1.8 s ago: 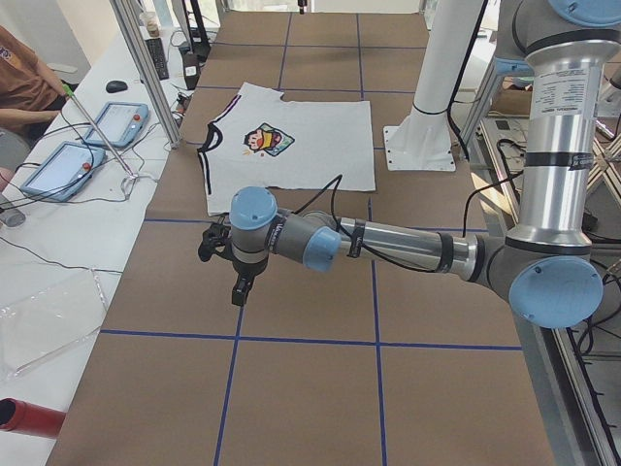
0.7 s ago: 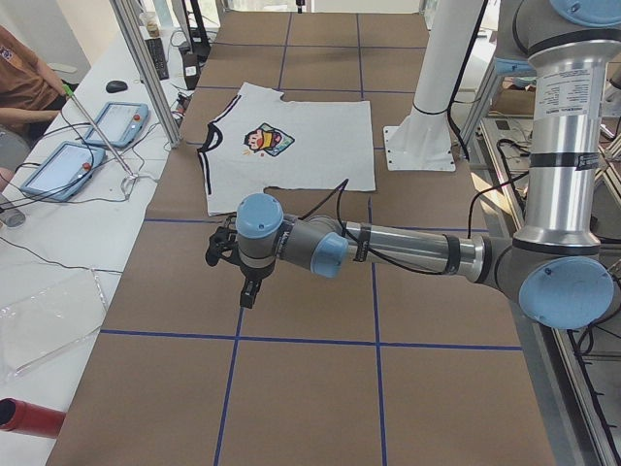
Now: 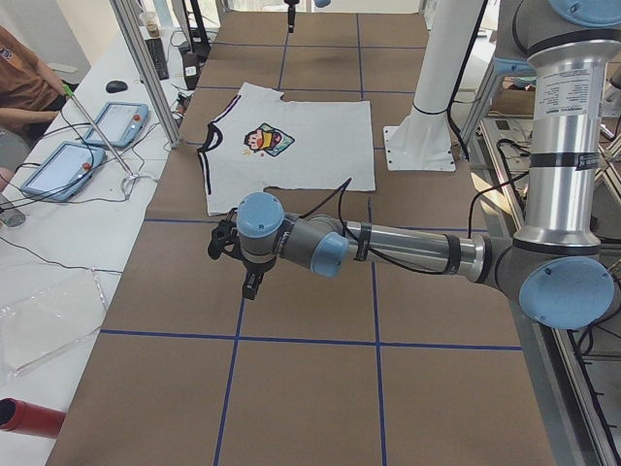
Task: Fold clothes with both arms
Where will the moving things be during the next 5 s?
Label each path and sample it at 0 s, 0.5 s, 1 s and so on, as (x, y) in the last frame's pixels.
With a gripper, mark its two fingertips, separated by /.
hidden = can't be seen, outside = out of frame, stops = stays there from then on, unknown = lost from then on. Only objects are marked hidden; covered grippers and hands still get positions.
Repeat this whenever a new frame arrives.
robot's left gripper: (253, 292)/(265, 260) (249, 287)/(263, 256) (247, 283)/(262, 253) (242, 281)/(258, 251) (240, 279)/(256, 250) (240, 279)/(256, 250) (239, 278)/(256, 249) (239, 276)/(255, 247) (237, 276)/(254, 247) (230, 250)/(244, 222) (224, 224)/(233, 198)
robot's right gripper: (293, 35)/(294, 29) (267, 55)/(269, 49) (250, 70)/(255, 64) (242, 81)/(247, 75) (242, 87)/(247, 82) (244, 87)/(245, 86) (243, 88)/(243, 87) (238, 104)/(238, 104) (233, 110)/(233, 110) (237, 108)/(244, 104) (263, 88)/(271, 85)

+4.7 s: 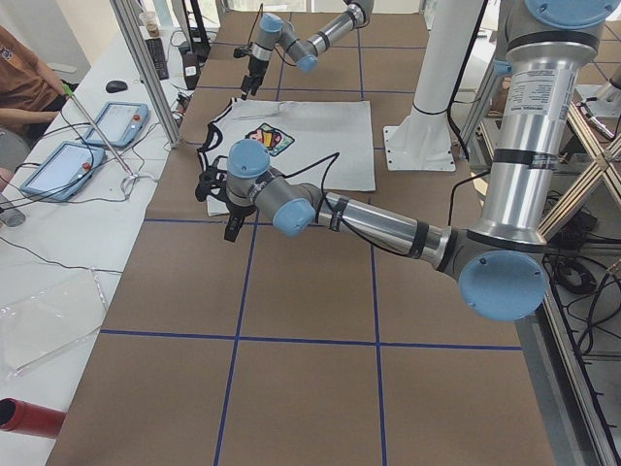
robot's left gripper: (232, 237)/(244, 209) (219, 222)/(228, 196) (206, 217)/(213, 195) (208, 214)/(213, 199) (210, 215)/(214, 203) (212, 217)/(215, 209) (212, 207)/(212, 207) (219, 172)/(219, 172) (224, 156)/(224, 156) (217, 154)/(217, 153) (230, 154)/(232, 138)
robot's right gripper: (244, 102)/(252, 98) (268, 83)/(276, 81) (272, 78)/(280, 76) (272, 78)/(279, 76) (272, 78)/(280, 76) (272, 78)/(279, 76) (272, 78)/(280, 76) (272, 78)/(280, 76) (271, 80)/(279, 77) (270, 81)/(277, 78) (282, 84)/(292, 83)

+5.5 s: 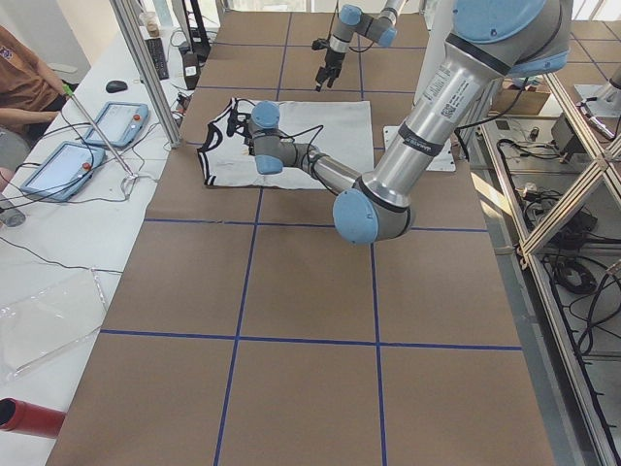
robot's left gripper: (252, 151)/(256, 134) (258, 147)/(262, 130) (259, 146)/(263, 129) (260, 146)/(263, 129) (261, 148)/(264, 131) (261, 149)/(265, 132) (295, 146)/(295, 129) (343, 164)/(340, 147) (364, 187)/(357, 172) (375, 193)/(368, 181) (377, 194)/(371, 183)
robot's right gripper: (321, 94)/(331, 91) (337, 102)/(349, 98) (354, 104)/(365, 100) (362, 104)/(373, 100) (363, 106)/(372, 102) (369, 105)/(369, 105) (369, 102)/(369, 102) (367, 99)/(368, 99) stops

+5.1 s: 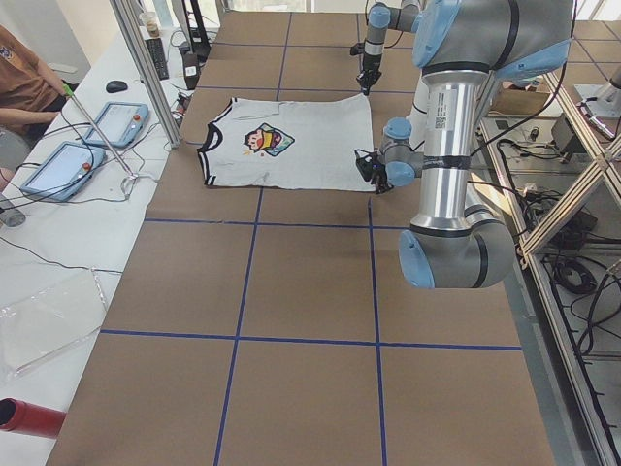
white printed T-shirt: (291, 144) (291, 144) (292, 140) (288, 142) (282, 144) (275, 144) (267, 145) (264, 145) stops
robot's left gripper: (377, 193)/(372, 184) (375, 186)/(375, 186) (383, 158)/(383, 158) (384, 136)/(384, 136) (324, 138)/(324, 138) (272, 155)/(272, 154) (250, 167)/(250, 167) (238, 178)/(238, 177) (234, 181)/(234, 181) (224, 186)/(224, 181) (220, 186)/(221, 177)
robot's right gripper: (366, 97)/(366, 97) (366, 97)/(366, 97) (371, 92)/(371, 92) (365, 81)/(365, 81) (315, 84)/(315, 84) (273, 91)/(273, 91) (252, 95)/(252, 95) (244, 98)/(244, 98) (242, 100)/(243, 100) (241, 100)/(242, 100) (234, 97)/(247, 94)

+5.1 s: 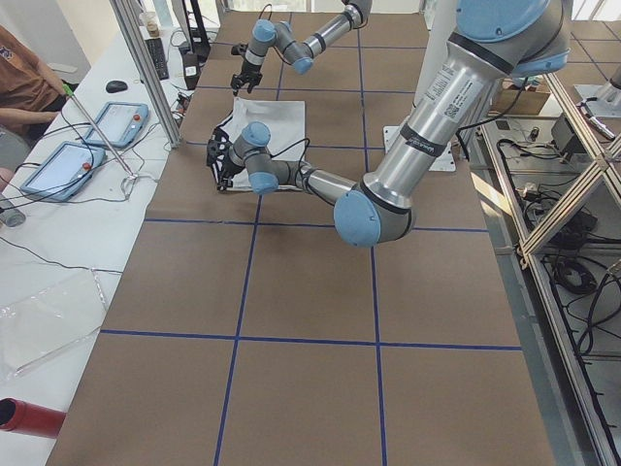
white printed T-shirt: (262, 146) (262, 146) (262, 146) (262, 146) (267, 144) (279, 140) (291, 135) (307, 132) (328, 129) (339, 128) (339, 128)
robot's left gripper: (220, 185)/(221, 176) (221, 183)/(222, 174) (221, 184)/(222, 174) (221, 184)/(222, 173) (222, 186)/(223, 175) (223, 186)/(224, 175) (238, 173)/(238, 162) (283, 154)/(281, 141) (319, 164)/(314, 151) (330, 176)/(323, 164) (330, 177)/(324, 167)
robot's right gripper: (236, 96)/(249, 94) (271, 101)/(283, 99) (290, 103)/(303, 101) (294, 104)/(306, 102) (298, 106)/(305, 105) (302, 104)/(303, 104) (335, 96)/(336, 96) (386, 93)/(387, 93) (402, 95)/(404, 93) (374, 92)/(387, 85) (354, 91)/(370, 85)

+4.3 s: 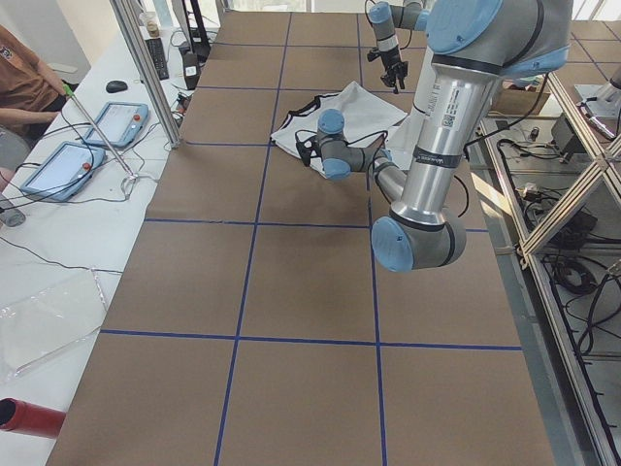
white printed T-shirt: (339, 128) (339, 128) (339, 128) (339, 128) (339, 128) (328, 132) (311, 137) (297, 142) stops
robot's left gripper: (327, 172)/(321, 160) (331, 177)/(325, 166) (328, 177)/(324, 168) (327, 178)/(323, 171) (323, 178)/(323, 178) (301, 175)/(301, 175) (243, 161)/(243, 161) (223, 155)/(222, 155) (224, 155)/(224, 151) (240, 152)/(239, 143) (244, 152)/(243, 142)
robot's right gripper: (390, 95)/(398, 89) (364, 91)/(380, 83) (348, 93)/(365, 87) (346, 94)/(362, 89) (344, 94)/(360, 89) (343, 94)/(359, 88) (334, 90)/(350, 87) (319, 93)/(334, 91) (318, 105)/(331, 100) (336, 116)/(340, 104) (338, 127)/(339, 112)

